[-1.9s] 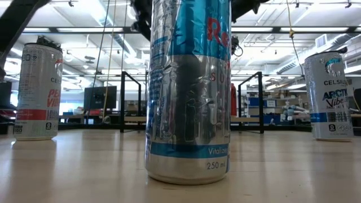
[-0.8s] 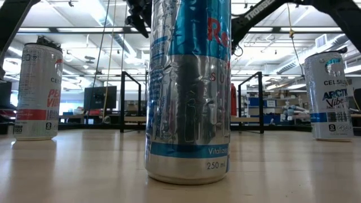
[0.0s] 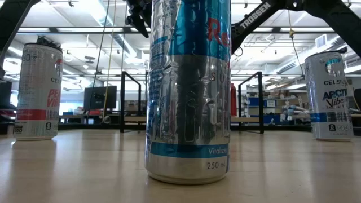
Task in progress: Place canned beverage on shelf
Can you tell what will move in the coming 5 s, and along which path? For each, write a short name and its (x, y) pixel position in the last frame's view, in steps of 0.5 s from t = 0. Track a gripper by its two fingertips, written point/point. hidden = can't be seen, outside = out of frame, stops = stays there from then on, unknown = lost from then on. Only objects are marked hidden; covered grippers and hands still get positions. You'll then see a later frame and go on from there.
robot's right gripper: (156, 78)/(164, 82) (157, 81)/(164, 84) (163, 81)/(168, 84) (176, 64)/(179, 68) (194, 57)/(198, 61) (197, 73)/(201, 77) (196, 80)/(201, 83) (198, 82)/(202, 85) (200, 84)/(204, 86) (200, 84)/(205, 87) (200, 66)/(205, 70)

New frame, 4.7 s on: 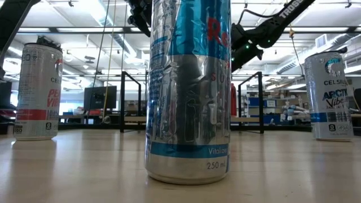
robot's right gripper: (199, 81)/(205, 84) (202, 60)/(208, 63) (202, 64)/(209, 69) (196, 65)/(205, 71) (196, 74)/(206, 79) (196, 80)/(205, 84) (199, 82)/(207, 85) (202, 83)/(206, 84) (206, 82)/(207, 85) (205, 81)/(204, 83) (204, 80)/(202, 82)

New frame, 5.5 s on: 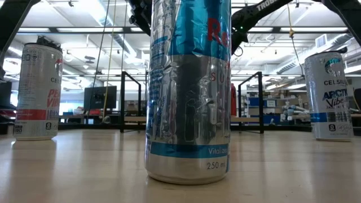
robot's left gripper: (152, 36)/(157, 32) (152, 36)/(157, 32) (152, 36)/(157, 32) (152, 36)/(157, 32) (152, 36)/(158, 31) (152, 36)/(158, 31) (152, 36)/(158, 31) (152, 36)/(158, 31) (151, 36)/(157, 32) (153, 36)/(158, 30) (150, 20)/(155, 7)
robot's right gripper: (203, 79)/(202, 82) (205, 80)/(204, 83) (204, 80)/(203, 83) (204, 81)/(203, 83) (202, 80)/(201, 82) (204, 81)/(203, 83) (202, 79)/(201, 81) (201, 63)/(203, 68) (205, 57)/(205, 63) (210, 56)/(211, 64) (222, 53)/(221, 64)

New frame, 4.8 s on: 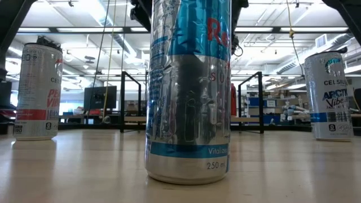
robot's left gripper: (151, 31)/(155, 21) (145, 2)/outside (103, 20)/(106, 5) (78, 45)/(83, 33) (67, 45)/(76, 30) (47, 39)/(71, 26) (38, 44)/(67, 37) (29, 44)/(62, 39) (30, 50)/(62, 48) (31, 56)/(62, 55) (34, 57)/(59, 56)
robot's right gripper: (216, 56)/(217, 65) (221, 48)/(220, 60) (226, 27)/(221, 42) (242, 26)/(238, 43) (244, 36)/(241, 52) (245, 46)/(241, 59) (251, 56)/(246, 68) (260, 61)/(250, 72) stops

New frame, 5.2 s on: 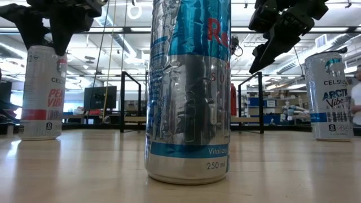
white and red Celsius Peach Vibe can: (43, 93) (65, 90) (89, 92) (121, 72) (147, 53) hidden hidden hidden hidden hidden hidden
robot's left gripper: (38, 58)/(59, 56) (59, 59)/(73, 53) (84, 66)/(90, 59) (114, 52)/(117, 42) (136, 36)/(139, 29) (154, 46)/(154, 41) (163, 49)/(161, 46) (159, 61)/(157, 56) (156, 70)/(155, 64) (154, 75)/(154, 69) (154, 75)/(154, 69)
robot's right gripper: (261, 62)/(251, 72) (257, 60)/(247, 70) (251, 56)/(243, 67) (250, 56)/(243, 67) (248, 58)/(243, 69) (248, 58)/(243, 69) (246, 57)/(243, 69) stops

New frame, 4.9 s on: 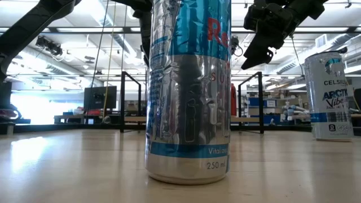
robot's left gripper: (154, 75)/(154, 69) (156, 75)/(156, 69) (157, 75)/(156, 69) (159, 60)/(159, 53) (155, 47)/(155, 39) (154, 40)/(155, 32) (146, 20)/(146, 10) (144, 11)/outside (132, 14)/(130, 2) (114, 21)/(112, 9) (108, 19)/(106, 6)
robot's right gripper: (245, 56)/(242, 68) (245, 56)/(242, 68) (243, 55)/(241, 67) (237, 48)/(235, 61) (234, 19)/(226, 40) (223, 25)/(221, 42) (215, 7)/(213, 23) (191, 22)/(192, 30) (170, 40)/(172, 46) (162, 58)/(165, 63) (160, 65)/(163, 70)

